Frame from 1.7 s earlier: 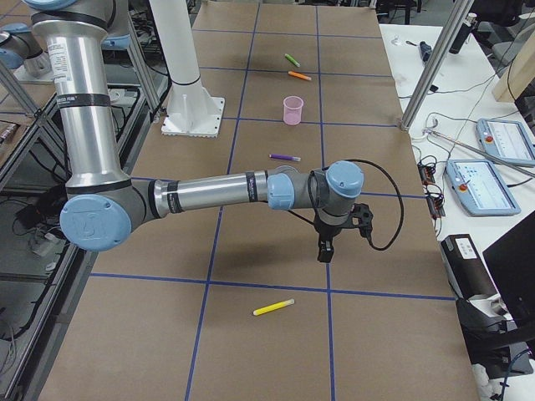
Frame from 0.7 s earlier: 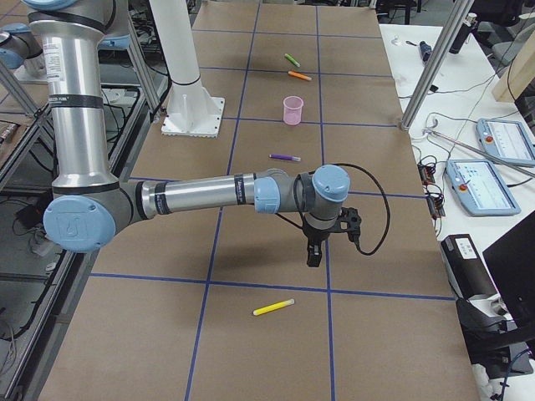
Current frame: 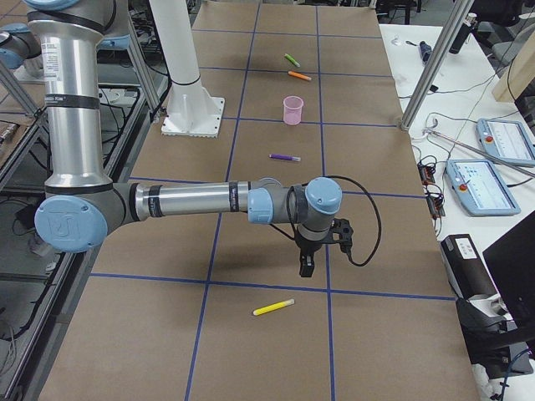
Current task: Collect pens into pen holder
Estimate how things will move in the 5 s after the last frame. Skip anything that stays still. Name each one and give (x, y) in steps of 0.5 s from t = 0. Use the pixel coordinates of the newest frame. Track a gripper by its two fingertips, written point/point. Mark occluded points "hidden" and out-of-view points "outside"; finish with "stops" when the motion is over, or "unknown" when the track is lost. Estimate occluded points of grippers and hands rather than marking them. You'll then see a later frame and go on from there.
yellow pen: (273, 307) (273, 307) (273, 307) (273, 307) (273, 307) (273, 307) (273, 307) (273, 307) (274, 306) (277, 299) (295, 269)
robot's right gripper: (302, 247)/(303, 274) (293, 283)/(297, 311) (284, 290)/(288, 318) (281, 288)/(285, 314) (282, 290)/(286, 313) (281, 294)/(284, 314) (280, 295)/(282, 313) (278, 298)/(280, 313) (277, 301)/(279, 311) (280, 298)/(281, 303) (298, 266)/(299, 271)

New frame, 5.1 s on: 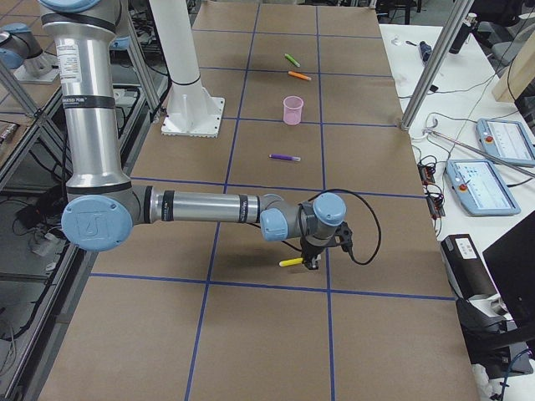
yellow pen: (300, 260) (306, 209) (312, 159) (315, 116) (306, 99) (302, 101) (297, 106) (293, 110) hidden hidden hidden
robot's left gripper: outside (300, 2)/(297, 7) (302, 18)/(297, 23) (306, 20)/(296, 26) (307, 22)/(297, 27) (307, 26)/(296, 31) (307, 33)/(296, 38) (300, 46)/(290, 50) (296, 54)/(286, 57) (297, 55)/(288, 58) (299, 58)/(290, 61)
robot's right gripper: (304, 256)/(305, 261) (325, 212)/(325, 216) (325, 152)/(325, 156) (317, 112)/(317, 115) (309, 96)/(308, 99) (302, 95)/(301, 99) (300, 86)/(297, 100) (311, 96)/(306, 114) (314, 110)/(310, 128) (315, 116)/(311, 135) (315, 118)/(312, 137)

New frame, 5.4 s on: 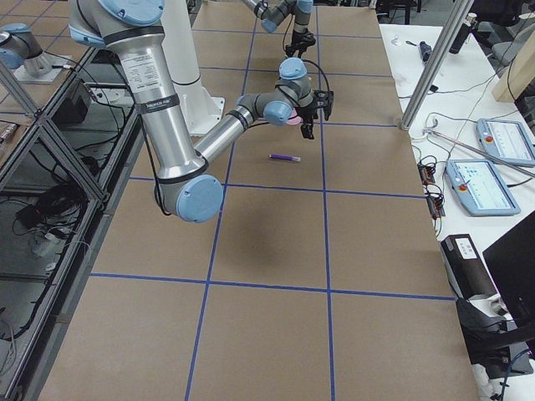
green pen: (292, 60) (292, 60) (293, 55) (295, 50) (300, 49) (308, 53) hidden hidden hidden hidden hidden
robot's left gripper: (298, 58)/(290, 61) (298, 59)/(291, 61) (295, 60)/(292, 61) (295, 55)/(292, 55) (303, 48)/(301, 49) (310, 54)/(307, 55) (305, 72)/(302, 74) (301, 88)/(298, 90) (301, 91)/(298, 93) (307, 79)/(294, 89) (308, 60)/(297, 69)
robot's right gripper: (315, 120)/(312, 138) (315, 120)/(312, 139) (315, 119)/(312, 137) (316, 118)/(312, 137) (316, 119)/(313, 138) (317, 120)/(313, 139) (318, 121)/(314, 140) (318, 122)/(313, 141) (318, 122)/(313, 141) (317, 127)/(312, 145) (305, 126)/(301, 144)

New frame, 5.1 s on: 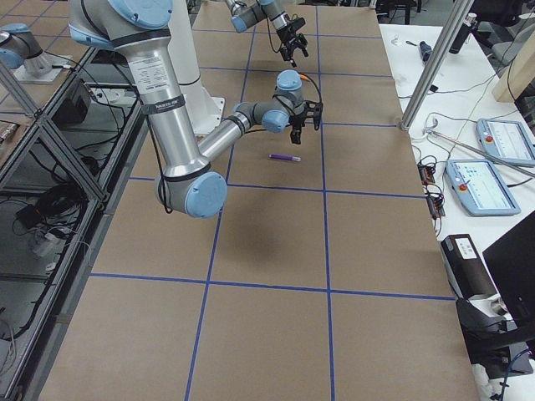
purple pen: (285, 157) (285, 157) (285, 157) (285, 157) (285, 157) (285, 157) (285, 157) (285, 155) (286, 152) (288, 141) (293, 120)
robot's left gripper: (307, 56)/(296, 66) (301, 45)/(293, 54) (298, 45)/(291, 53) (295, 47)/(288, 55) stops
robot's right gripper: (302, 127)/(298, 144) (297, 134)/(295, 149) (296, 137)/(294, 151) (293, 141)/(290, 155) (293, 147)/(291, 160) (292, 151)/(290, 162) (290, 153)/(288, 161) (289, 154)/(287, 161) (286, 157)/(286, 159) (294, 139)/(293, 142) (307, 108)/(306, 111)

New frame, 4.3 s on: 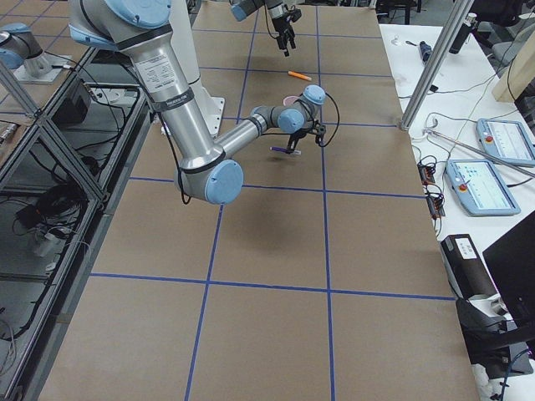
purple pen: (286, 150) (291, 129) (296, 108) (298, 97) (298, 96) (298, 96) (295, 105) hidden hidden hidden hidden
robot's left gripper: (294, 48)/(288, 55) (295, 48)/(288, 55) (295, 48)/(288, 55) (295, 49)/(288, 56) (295, 49)/(288, 56) (295, 49)/(288, 56) (295, 51)/(289, 58) (296, 50)/(288, 60) (296, 55)/(286, 63) (299, 62)/(290, 69) (302, 63)/(293, 70)
robot's right gripper: (289, 149)/(288, 152) (302, 121)/(301, 124) (304, 99)/(303, 102) (297, 96)/(296, 99) (297, 95)/(296, 98) (301, 94)/(300, 97) (301, 90)/(298, 98) (302, 89)/(297, 107) (310, 114)/(305, 131) (314, 129)/(309, 147) (315, 137)/(310, 155)

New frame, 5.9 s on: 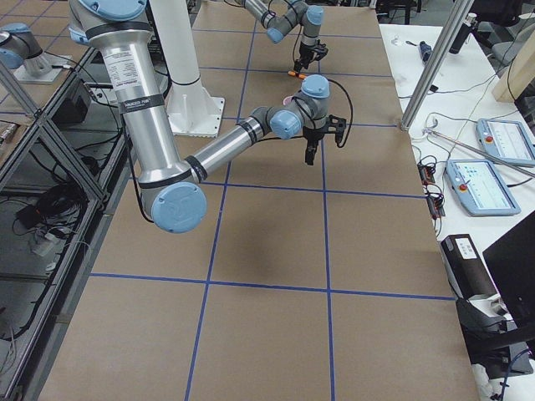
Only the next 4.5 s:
robot's left gripper: (305, 69)/(297, 75) (305, 70)/(297, 76) (304, 71)/(298, 77) (303, 73)/(298, 78) (302, 74)/(299, 77) (302, 75)/(299, 77) (303, 74)/(301, 75) (308, 64)/(306, 66) (305, 70)/(303, 72) (296, 84)/(294, 86)

